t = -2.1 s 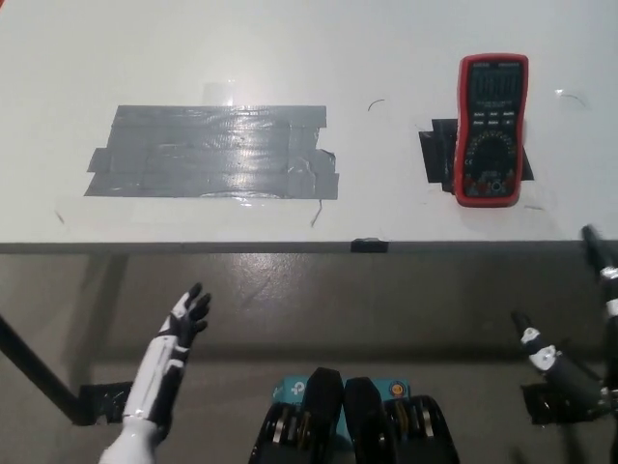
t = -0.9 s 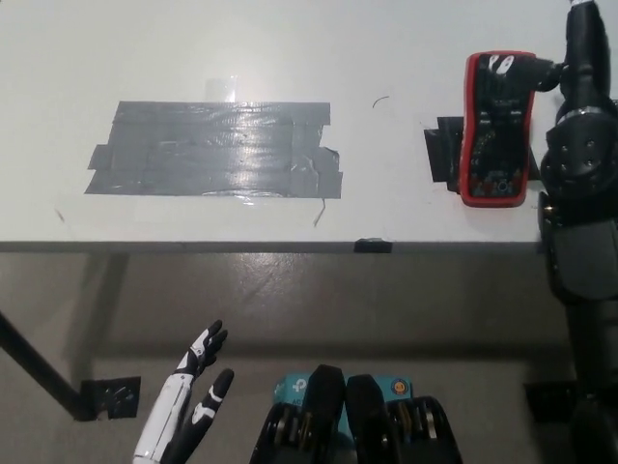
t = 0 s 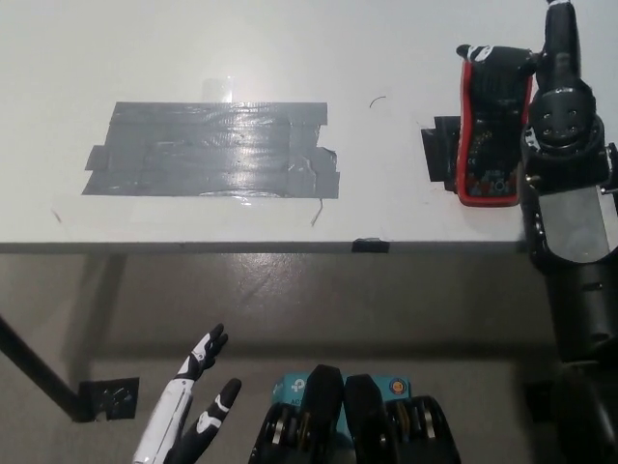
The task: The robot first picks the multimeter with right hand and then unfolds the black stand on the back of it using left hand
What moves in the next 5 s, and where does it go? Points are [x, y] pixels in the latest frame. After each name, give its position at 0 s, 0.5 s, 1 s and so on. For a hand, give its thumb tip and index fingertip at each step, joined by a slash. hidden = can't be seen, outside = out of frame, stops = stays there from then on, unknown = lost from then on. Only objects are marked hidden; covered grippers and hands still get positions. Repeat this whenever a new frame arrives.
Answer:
red and black multimeter: [492, 130] [492, 130] [492, 130] [492, 130] [492, 130] [492, 129] [490, 129] [488, 129] [486, 130] [487, 131] [466, 112]
left robot hand: [237, 381]/[221, 327] [250, 387]/[225, 329] [247, 392]/[229, 333] [251, 396]/[231, 335] [253, 398]/[233, 336] [255, 399]/[234, 335] [254, 396]/[235, 332] [254, 392]/[237, 326] [253, 390]/[233, 321] [250, 396]/[228, 326] [249, 404]/[223, 334]
right robot hand: [460, 50]/[550, 0] [460, 84]/[538, 14] [459, 65]/[546, 0] [452, 71]/[538, 5] [450, 87]/[530, 17] [450, 92]/[526, 26] [447, 90]/[521, 25] [446, 85]/[515, 28] [448, 78]/[508, 39] [457, 73]/[513, 48] [457, 47]/[506, 36]

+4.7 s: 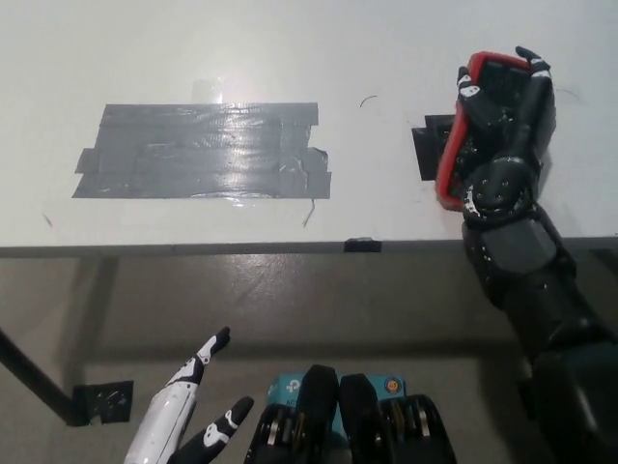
red and black multimeter: [489, 131] [451, 100] [453, 153] [439, 201] [435, 199] [430, 200] [425, 232] [431, 250] [438, 253] [444, 256] [450, 257]
left robot hand: [249, 400]/[227, 330] [248, 406]/[221, 336] [239, 391]/[224, 307] [255, 339]/[233, 229] [257, 303]/[247, 174] [240, 313]/[244, 136] [213, 383]/[202, 113] [216, 431]/[197, 98] [245, 435]/[228, 95] [277, 434]/[260, 110] [310, 443]/[296, 140]
right robot hand: [463, 71]/[519, 50] [454, 31]/[498, 26] [488, 88]/[513, 93] [485, 143]/[499, 148] [490, 138]/[491, 136] [493, 115]/[456, 90] [497, 129]/[428, 81] [507, 139]/[429, 84] [518, 140]/[437, 78] [529, 140]/[443, 72] [539, 138]/[449, 65]

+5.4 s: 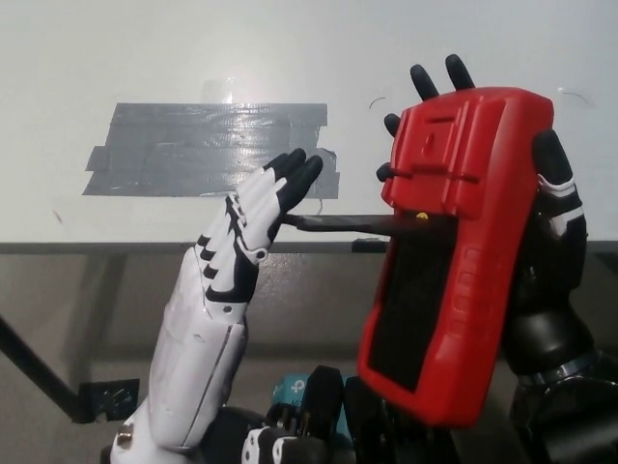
red and black multimeter: [455, 255] [467, 242] [483, 208] [499, 189] [505, 182] [505, 178] [510, 165] [522, 145] [554, 108] [543, 124] [513, 148]
left robot hand: [326, 452]/[317, 160] [333, 462]/[322, 180] [328, 460]/[313, 181] [306, 458]/[239, 172] [343, 462]/[300, 206] [378, 462]/[401, 224] [375, 462]/[398, 229] [356, 462]/[362, 236] [301, 462]/[266, 246] [274, 462]/[230, 261] [275, 462]/[234, 276]
right robot hand: [545, 135]/[453, 59] [553, 128]/[456, 45] [582, 86]/[474, 6] [608, 69]/[499, 0] [616, 66]/[515, 0] [616, 61]/[523, 0] [616, 49]/[533, 0] [616, 32]/[550, 0] [616, 11]/[591, 0] [582, 43]/[587, 51] [518, 80]/[548, 83]

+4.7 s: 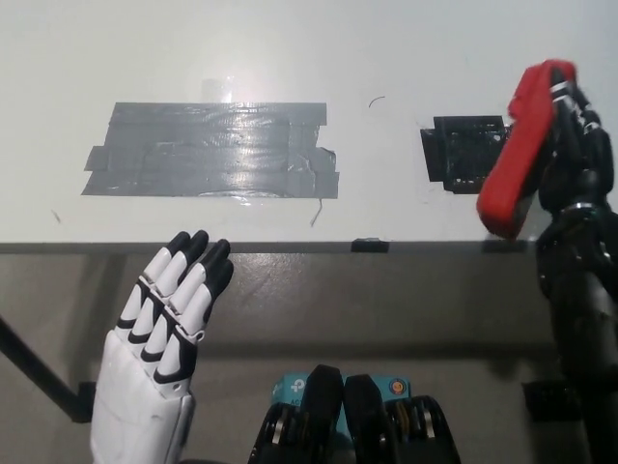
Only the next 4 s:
red and black multimeter: [527, 148] [504, 148] [502, 102] [497, 68] [480, 129] [470, 135] stops
left robot hand: [270, 462]/[227, 265] [277, 462]/[239, 284] [290, 462]/[257, 294] [292, 462]/[260, 298] [295, 462]/[266, 303] [292, 454]/[262, 291] [297, 402]/[266, 221] [282, 328]/[252, 170] [230, 316]/[211, 216]
right robot hand: [557, 72]/[574, 85] [492, 85]/[531, 82] [462, 44]/[515, 20] [444, 19]/[497, 0] [437, 102]/[483, 24] [444, 86]/[483, 11] [430, 72]/[499, 3] [427, 139]/[496, 60] [450, 264]/[513, 181]

